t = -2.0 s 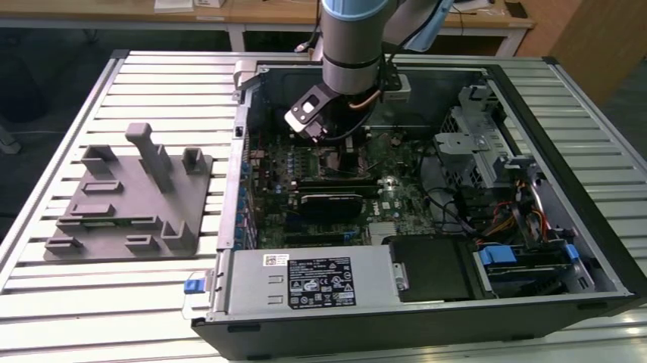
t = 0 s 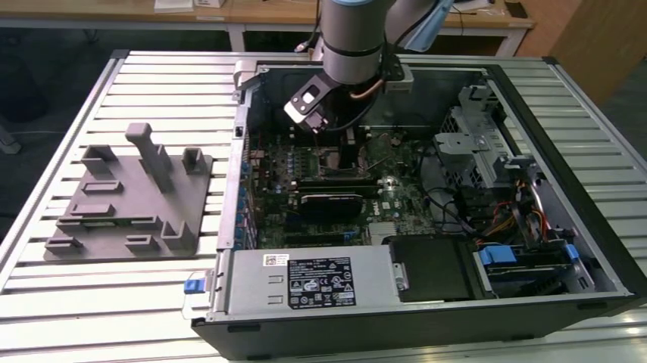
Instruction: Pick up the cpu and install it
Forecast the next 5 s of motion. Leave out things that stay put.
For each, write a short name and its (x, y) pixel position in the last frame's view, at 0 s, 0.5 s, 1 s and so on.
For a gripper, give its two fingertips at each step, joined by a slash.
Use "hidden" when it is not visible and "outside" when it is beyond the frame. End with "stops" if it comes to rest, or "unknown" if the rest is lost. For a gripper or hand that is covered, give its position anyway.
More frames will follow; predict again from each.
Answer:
gripper: (343, 170)/(341, 150) (344, 169)/(341, 148) (343, 168)/(341, 149) (343, 165)/(342, 153) (342, 160)/(342, 158) (342, 159)/(342, 159) (343, 158)/(343, 158) (343, 155)/(343, 154) stops

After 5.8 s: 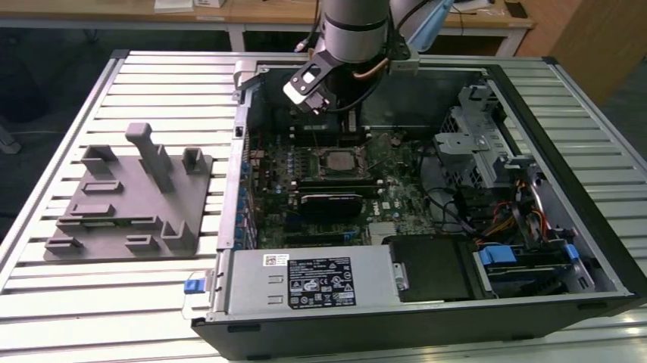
gripper: (344, 150)/(344, 150) (344, 147)/(344, 146) (345, 144)/(345, 143) (345, 143)/(345, 142) (348, 143)/(348, 142) (359, 142)/(359, 142) (371, 142)/(371, 142) (383, 142)/(383, 142) (393, 142)/(393, 142) (399, 142)/(399, 142) (399, 145)/(399, 145)

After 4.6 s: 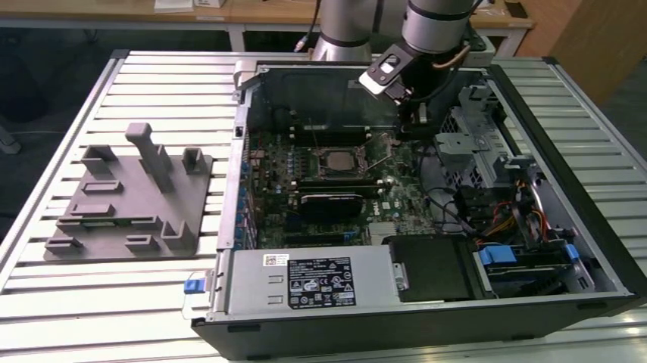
metal CPU socket cover: (377, 151) (377, 151) (377, 151) (377, 151) (377, 151) (375, 151) (371, 150) (367, 149) (363, 149) (356, 151) (344, 158)
gripper: (399, 143)/(399, 142) (399, 146)/(399, 146) (398, 149)/(398, 149) (398, 150)/(398, 150) (398, 150)/(398, 150) (395, 150)/(395, 150) (390, 150)/(390, 150) (382, 150)/(382, 150) (374, 150)/(374, 150) (367, 151)/(367, 150) (365, 151)/(365, 150)

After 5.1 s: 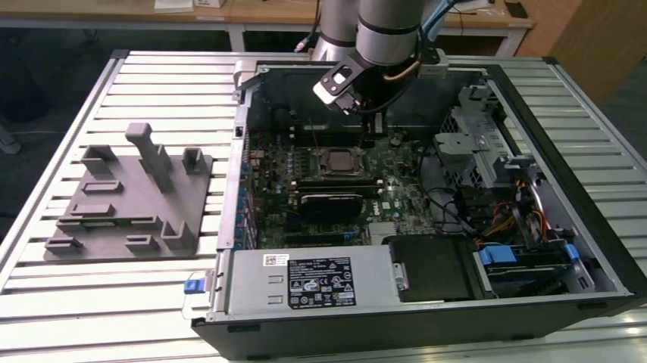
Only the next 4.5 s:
gripper: (365, 151)/(365, 150) (362, 151)/(362, 151) (357, 153)/(357, 153) (351, 155)/(351, 155) (345, 156)/(345, 156) stops

